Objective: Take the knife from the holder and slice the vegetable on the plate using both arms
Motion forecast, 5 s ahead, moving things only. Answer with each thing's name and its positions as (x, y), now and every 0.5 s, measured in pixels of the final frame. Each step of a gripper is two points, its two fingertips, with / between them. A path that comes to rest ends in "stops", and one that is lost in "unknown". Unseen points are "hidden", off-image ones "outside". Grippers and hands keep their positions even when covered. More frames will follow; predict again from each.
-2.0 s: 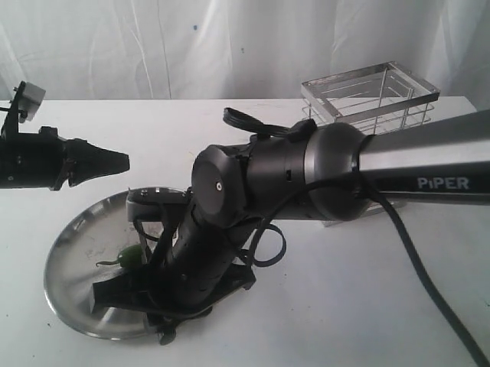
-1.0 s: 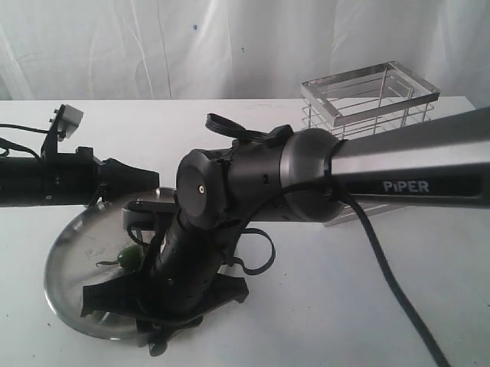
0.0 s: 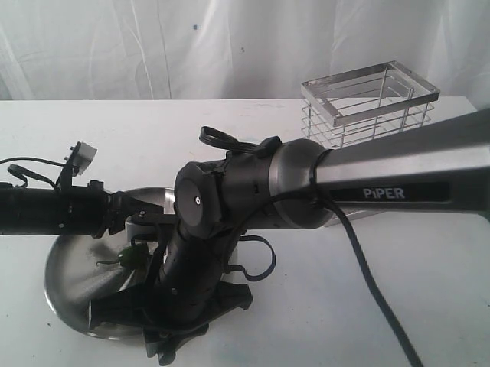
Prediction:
black-handled knife: (153, 292) (153, 292) (153, 294) (153, 296) (154, 295) (154, 295) (154, 295) (154, 295) (153, 301) (156, 306) (161, 306)
green cucumber with stem: (135, 256) (135, 258) (130, 262) (127, 263) (127, 263) (126, 264) (128, 263) (127, 263) (124, 270) (128, 273) (135, 271)
robot's left gripper: (161, 214)/(162, 213) (157, 223)/(158, 222) (143, 240)/(145, 239) (146, 220)/(147, 219) (135, 228)/(137, 228) (136, 243)/(138, 243) (136, 235)/(138, 234) (130, 242)/(132, 242) (129, 248)/(131, 247) (138, 227)/(140, 226) (135, 238)/(137, 237)
robot's right gripper: (147, 358)/(165, 354) (148, 359)/(165, 356) (147, 361)/(164, 357) (150, 364)/(168, 359) (150, 363)/(168, 359) (152, 363)/(169, 358) (151, 362)/(169, 358) (151, 363)/(169, 358) outside outside outside

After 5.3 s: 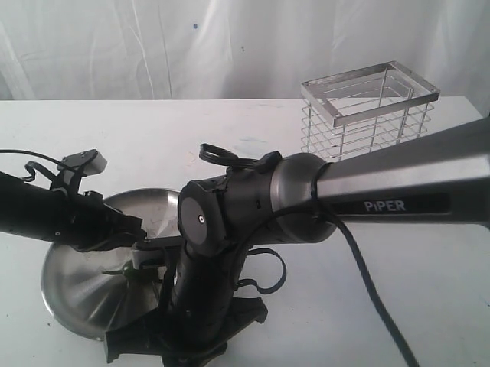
black-handled knife: (164, 306) hidden hidden hidden (178, 310) (178, 310) hidden hidden hidden hidden hidden
round steel plate: (136, 264) (137, 264) (137, 264) (136, 264) (135, 265) (134, 265) (118, 278) (116, 281) stops
green cucumber with stem: (139, 270) (142, 271) (146, 271) (150, 272) (153, 273) (153, 274) (147, 281) (122, 310) stops
robot's left gripper: (140, 237)/(142, 236) (150, 247)/(152, 246) (153, 250)/(155, 249) (150, 235)/(152, 234) (156, 229)/(158, 229) (166, 240)/(168, 239) (162, 255)/(164, 254) (155, 259)/(157, 259) (142, 210)/(144, 209) (101, 189)/(103, 190) (96, 269)/(87, 292)
robot's right gripper: outside outside outside outside outside outside outside outside outside (190, 310)/(207, 305) (241, 257)/(254, 254)

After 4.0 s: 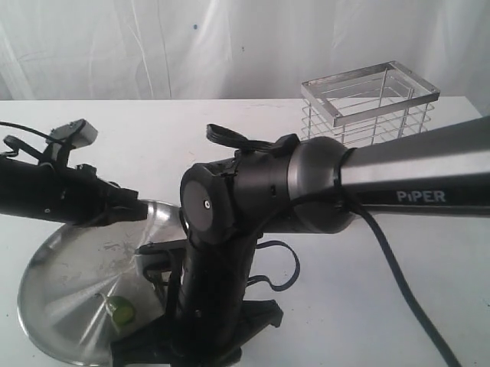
black-handled knife: hidden hidden hidden (236, 190) (230, 187) (227, 185) (228, 182) (229, 178) (229, 178) (229, 176) (229, 172)
green cucumber with stem: (119, 310) (119, 310) (119, 310) (119, 310) (120, 309) (128, 298) (130, 270) (122, 251) (102, 271) (97, 274) (94, 273)
robot's left gripper: (142, 210)/(144, 209) (101, 189)/(103, 190) (96, 269)/(87, 292) (108, 269)/(94, 313) (121, 274)/(107, 317) (121, 292)/(113, 319) (121, 239)/(126, 261) (114, 243)/(124, 261) (84, 274)/(95, 291) (83, 274)/(96, 294) (77, 265)/(97, 296)
robot's right gripper: outside (190, 310)/(207, 305) (241, 257)/(254, 254) (251, 250)/(263, 248) (243, 248)/(255, 247) (239, 246)/(251, 246) (238, 242)/(251, 243) (237, 237)/(249, 237) (237, 236)/(249, 236) stops

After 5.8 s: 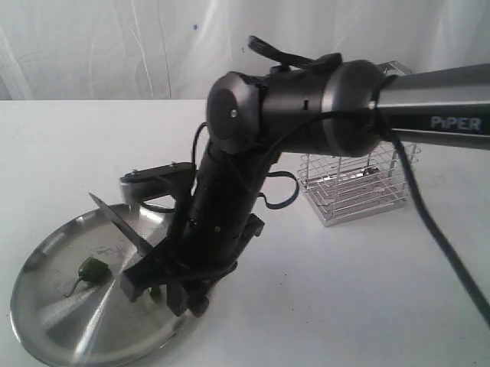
black-handled knife: (145, 250) (122, 297) (131, 285) (117, 281) (75, 281) hidden hidden hidden hidden hidden hidden
green cucumber with stem: (92, 271) (93, 271) (91, 264) (83, 271) (83, 274) stops
robot's left gripper: outside outside/(1, 218) (47, 194)/(49, 192) (47, 193)/(49, 192) (44, 180)/(46, 179) (66, 170)/(68, 169) (69, 187)/(71, 185) (69, 188)/(71, 186) (74, 185)/(76, 184) (99, 202)/(101, 201) (104, 220)/(106, 219)
robot's right gripper: (173, 316)/(187, 307) (152, 356)/(167, 345) (163, 343)/(177, 332) (150, 335)/(164, 324) (84, 353)/(102, 344) (92, 348)/(110, 342) (80, 350)/(99, 346) (90, 360)/(109, 355) outside stops

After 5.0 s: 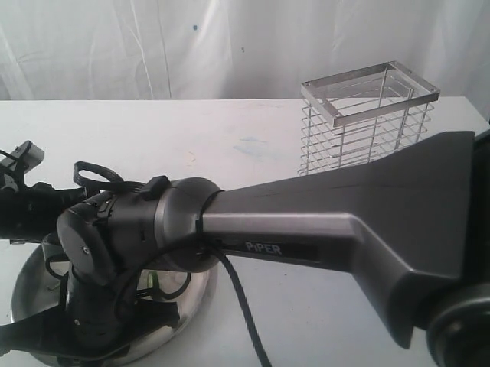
robot's left gripper: (104, 220)/(106, 219) (109, 196)/(111, 194) (99, 239)/(101, 238) (96, 244)/(98, 242) (93, 244)/(95, 242) (100, 257)/(102, 256) (112, 248)/(113, 246) (94, 222)/(96, 220) (79, 244)/(81, 243) (96, 247)/(98, 245) (100, 261)/(102, 260)
robot's right gripper: outside outside outside outside/(105, 364) (88, 362)/(107, 356) (90, 359)/(109, 353) (93, 362)/(112, 356) (95, 359)/(114, 353) (95, 359)/(114, 353) (94, 357)/(112, 351) outside/(125, 365)

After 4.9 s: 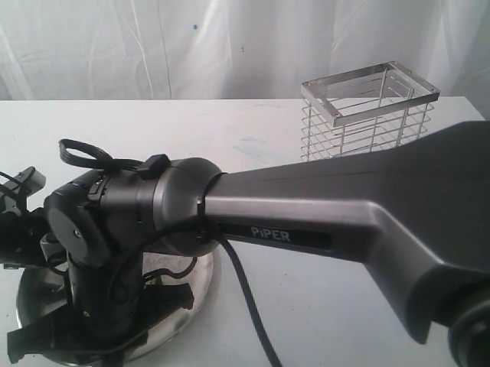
round steel plate: (115, 284) (116, 282) (122, 280) (125, 280) (127, 281) (130, 284) (130, 284) (131, 284) (133, 286) stops
thin cucumber slice: (157, 283) (158, 284) (163, 282) (165, 281) (167, 283) (173, 287) (173, 287) (173, 288) (176, 289) stops
robot's left gripper: (97, 257)/(99, 256) (103, 262)/(105, 261) (103, 248)/(105, 246) (96, 250)/(98, 249) (102, 263)/(104, 261) (114, 264)/(116, 263) (112, 238)/(114, 236) (104, 263)/(106, 261) (115, 266)/(117, 265) (123, 247)/(125, 245) (124, 266)/(126, 265)
robot's right gripper: (101, 364)/(120, 358) outside outside outside outside outside outside outside outside outside outside

